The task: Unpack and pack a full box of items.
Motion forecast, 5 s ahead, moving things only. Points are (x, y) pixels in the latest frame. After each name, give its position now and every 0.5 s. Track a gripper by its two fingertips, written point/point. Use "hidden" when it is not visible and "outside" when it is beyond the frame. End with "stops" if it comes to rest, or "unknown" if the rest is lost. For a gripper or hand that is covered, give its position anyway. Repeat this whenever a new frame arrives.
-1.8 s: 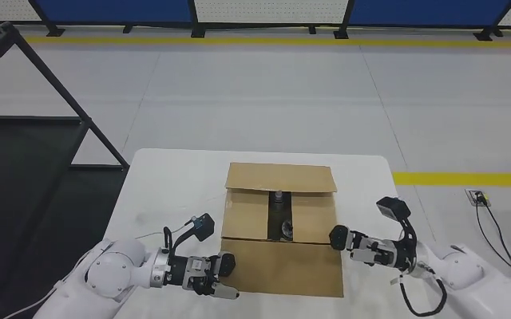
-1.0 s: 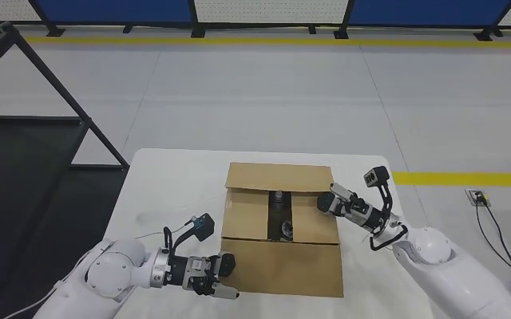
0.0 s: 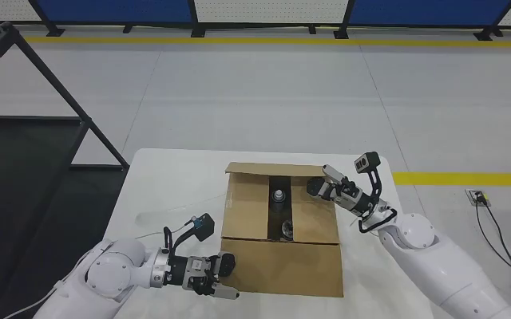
robot's left gripper: (233, 261)/(237, 298) (233, 261)/(237, 298) (233, 261)/(237, 298) (233, 261)/(237, 298) (233, 261)/(237, 298) (233, 261)/(237, 298) (233, 261)/(243, 294) (234, 260)/(246, 291) (236, 259)/(247, 293) (228, 238)/(234, 279) (172, 206)/(177, 223)
robot's right gripper: (326, 166)/(308, 182) (319, 132)/(306, 155) (316, 125)/(309, 149) (320, 120)/(315, 147) (310, 122)/(312, 151) (306, 127)/(313, 156) (308, 126)/(314, 155) (310, 126)/(316, 155) (314, 120)/(316, 148) (289, 137)/(292, 159) (279, 152)/(284, 171)

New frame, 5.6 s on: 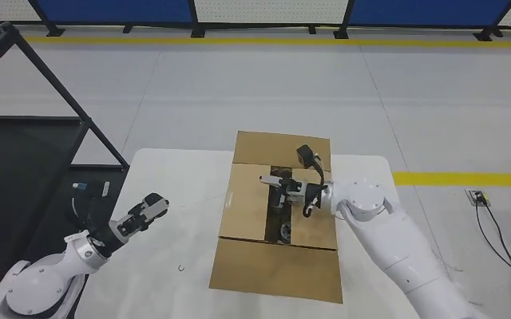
robot's left gripper: (162, 199)/(166, 203) (161, 202)/(163, 205) (164, 205)/(162, 209) (161, 199)/(169, 199) (152, 213)/(164, 213) (166, 225)/(184, 220) (162, 228)/(185, 217) (155, 238)/(180, 225) (155, 243)/(180, 228) (158, 237)/(182, 223) (154, 230)/(171, 214)
robot's right gripper: (261, 176)/(272, 196) (255, 170)/(262, 191) (246, 167)/(251, 190) (226, 163)/(237, 187) (188, 160)/(203, 181) (182, 161)/(196, 184) (195, 155)/(201, 176) (209, 152)/(211, 173) (209, 154)/(211, 176) (196, 159)/(210, 181) (191, 166)/(209, 189)

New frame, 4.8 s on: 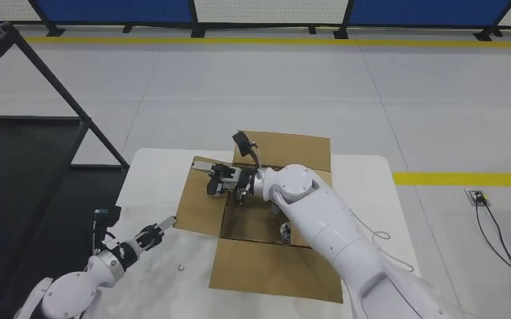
robot's left gripper: (155, 233)/(175, 217) (152, 228)/(166, 211) (147, 217)/(155, 201) (143, 205)/(128, 201) (174, 201)/(163, 208) (223, 205)/(231, 211) (236, 194)/(252, 191) (238, 194)/(254, 190) (275, 196)/(300, 183) (283, 206)/(311, 191) (294, 204)/(320, 190)
robot's right gripper: (193, 163)/(210, 186) (188, 170)/(211, 191) (189, 170)/(213, 192) (190, 166)/(212, 187) (215, 146)/(224, 168) (267, 141)/(260, 156) (339, 170)/(317, 174) (336, 173)/(313, 176) (393, 190)/(354, 184) (409, 203)/(362, 192) (399, 204)/(356, 193)

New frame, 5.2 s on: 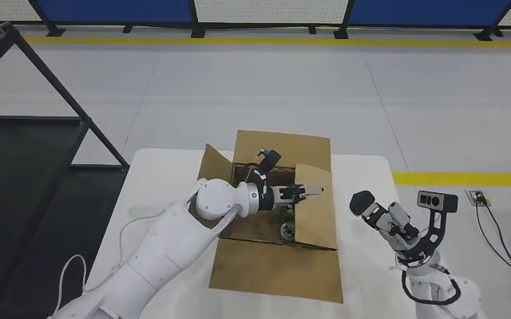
cardboard box: (279, 217) (279, 217) (278, 217) (278, 217) (278, 217) (277, 217) (275, 216) (270, 214) stops
small spray can: (278, 203) hidden hidden hidden (277, 203) (276, 202) (275, 202) (271, 200) (266, 199) stops
round metal part with holes: (289, 232) (289, 232) (289, 232) (288, 232) (288, 233) (287, 232) (285, 232) (281, 230) (277, 227) stops
robot's left gripper: (297, 201)/(323, 188) (317, 195)/(346, 185) (340, 202)/(372, 189) (344, 197)/(377, 183) (313, 151)/(337, 135) (251, 141)/(254, 123) (242, 139)/(238, 120) (221, 141)/(207, 124) (211, 143)/(193, 127) (182, 144)/(150, 131) (172, 166)/(136, 151)
robot's right gripper: (396, 206)/(354, 195) (415, 224)/(367, 204) (430, 261)/(372, 228) (401, 236)/(365, 220) (382, 229)/(363, 227) (365, 218)/(359, 224) (357, 215)/(355, 223) (336, 203)/(340, 216) (331, 192)/(337, 203) (280, 209)/(307, 197) (252, 210)/(288, 193)

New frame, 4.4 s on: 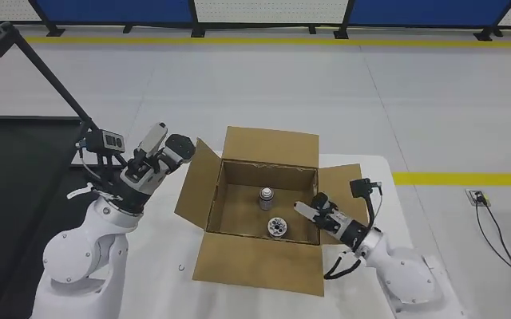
small spray can: (266, 199) (266, 199) (266, 199) (266, 199) (265, 197) (264, 191) (281, 185) (309, 174) (375, 183) (402, 214) (395, 231)
robot's left gripper: (188, 141)/(159, 126) (172, 166)/(136, 151) (172, 167)/(138, 151) (132, 167)/(79, 146) stops
robot's right gripper: (294, 206)/(315, 198) (252, 210)/(288, 193) (249, 208)/(286, 193) (246, 202)/(283, 187) (254, 195)/(274, 188) (255, 186)/(268, 180) (281, 178)/(295, 173) (280, 177)/(295, 173) (383, 167)/(401, 170) (395, 207)/(411, 211) (391, 223)/(407, 227)

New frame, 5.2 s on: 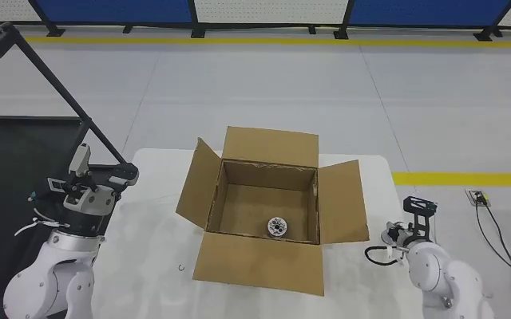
round metal part with holes: (277, 227) (277, 227) (277, 227) (277, 227) (277, 227) (277, 227) (277, 227) (276, 226) (291, 221) (329, 211) (368, 200)
robot's right gripper: (388, 223)/(407, 228) (384, 205)/(435, 221) (336, 182)/(395, 172) (267, 211)/(309, 184) (255, 216)/(294, 191) (257, 225)/(295, 203) (257, 231)/(295, 212) (261, 233)/(295, 217) (263, 217)/(280, 209) (292, 189)/(312, 184) (366, 184)/(385, 188)

